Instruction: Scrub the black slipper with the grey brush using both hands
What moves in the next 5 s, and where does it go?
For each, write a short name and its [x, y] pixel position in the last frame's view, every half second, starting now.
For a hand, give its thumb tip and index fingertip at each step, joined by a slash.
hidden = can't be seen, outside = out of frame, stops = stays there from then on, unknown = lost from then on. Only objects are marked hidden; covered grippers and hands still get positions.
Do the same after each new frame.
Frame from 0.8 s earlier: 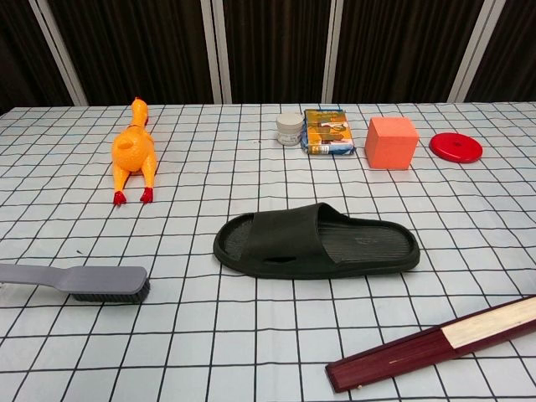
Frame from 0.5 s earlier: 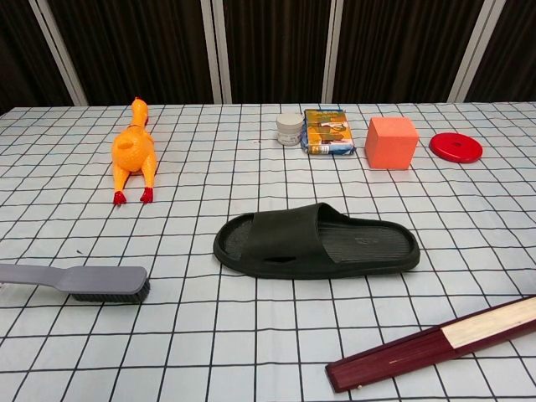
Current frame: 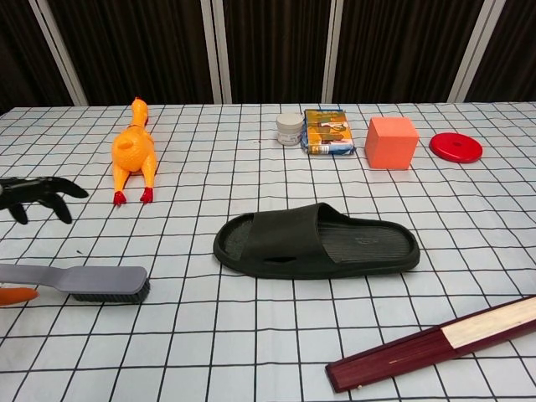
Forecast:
grey brush: [67, 281] [67, 281] [67, 281] [67, 281] [65, 283] [67, 286] [67, 280] [81, 252] [110, 219] [188, 178] [226, 205]
left robot hand: [37, 294]/[86, 195] [106, 303]/[143, 239] [104, 299]/[135, 246] [107, 299]/[138, 247] [109, 301]/[141, 250] [114, 301]/[132, 264] [117, 291]/[123, 267] [132, 263]/[135, 239] [160, 226]/[160, 205] [237, 181]/[234, 162] [274, 210]/[271, 193]
right robot hand: outside outside outside outside outside outside outside outside outside [514, 282]/[441, 217] [413, 318]/[332, 269]

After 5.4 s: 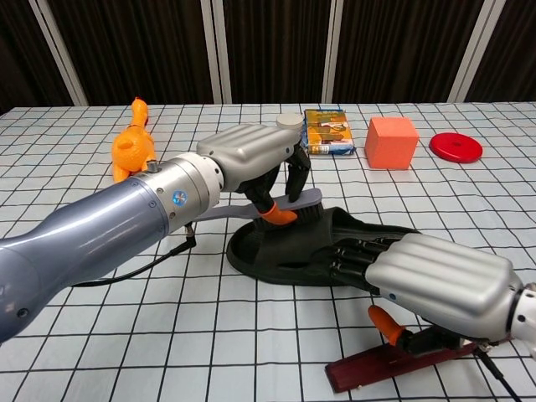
grey brush: [247, 211] [250, 208] [262, 208] [245, 210] [237, 211] [253, 209] [237, 211] [222, 202] [169, 221] [91, 274] [54, 294]
black slipper: [329, 250] [324, 251] [323, 252] [321, 252] [321, 252] [321, 253] [319, 255] [321, 251] [323, 247] stops
left robot hand: [296, 217]/[291, 200] [301, 215]/[297, 199] [311, 217]/[307, 200] [294, 220]/[291, 202] [287, 220]/[284, 203] [303, 216]/[299, 200] [287, 216]/[282, 201] [271, 204]/[265, 188] [221, 225]/[217, 207] [135, 290]/[135, 272] [86, 319]/[99, 297]
right robot hand: [371, 308]/[305, 270] [354, 312]/[292, 276] [354, 317]/[292, 281] [353, 321]/[290, 286] [353, 323]/[290, 288] [353, 323]/[290, 288] [350, 325]/[287, 290] [361, 318]/[297, 270] [458, 259]/[395, 191] outside outside

